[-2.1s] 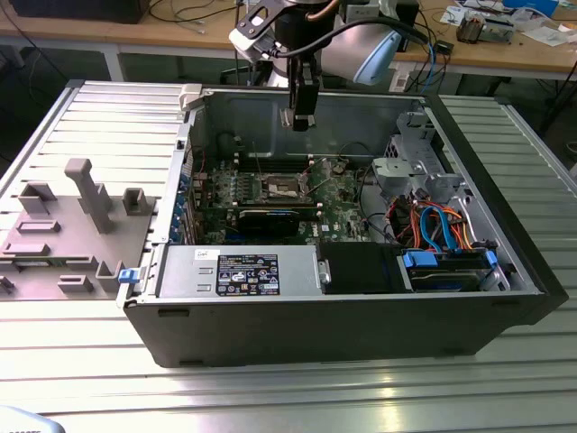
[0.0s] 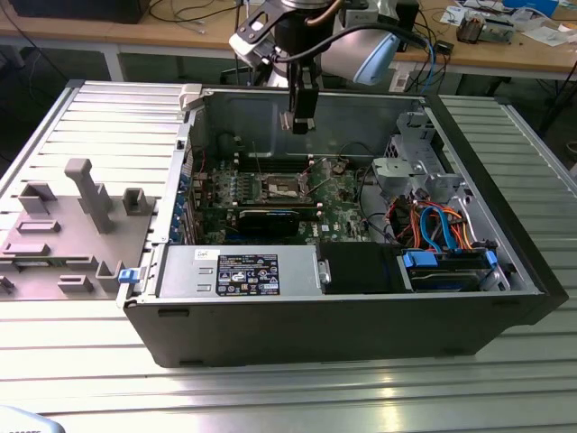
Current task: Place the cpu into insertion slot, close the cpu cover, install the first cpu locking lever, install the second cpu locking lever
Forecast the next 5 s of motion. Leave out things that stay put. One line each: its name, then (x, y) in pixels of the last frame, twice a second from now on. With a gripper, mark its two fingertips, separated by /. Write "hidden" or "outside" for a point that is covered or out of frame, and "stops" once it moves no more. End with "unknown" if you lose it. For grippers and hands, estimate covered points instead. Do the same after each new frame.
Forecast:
silver CPU chip: (297, 121) (297, 122) (297, 122) (297, 124) (297, 126) (296, 127) (296, 129) (296, 130) stops
gripper: (298, 133)/(295, 115) (298, 133)/(295, 116) (298, 134)/(295, 117) (298, 137)/(295, 120) (298, 138)/(295, 121) (298, 139)/(295, 121) (298, 139)/(294, 122) (297, 142)/(294, 124) stops

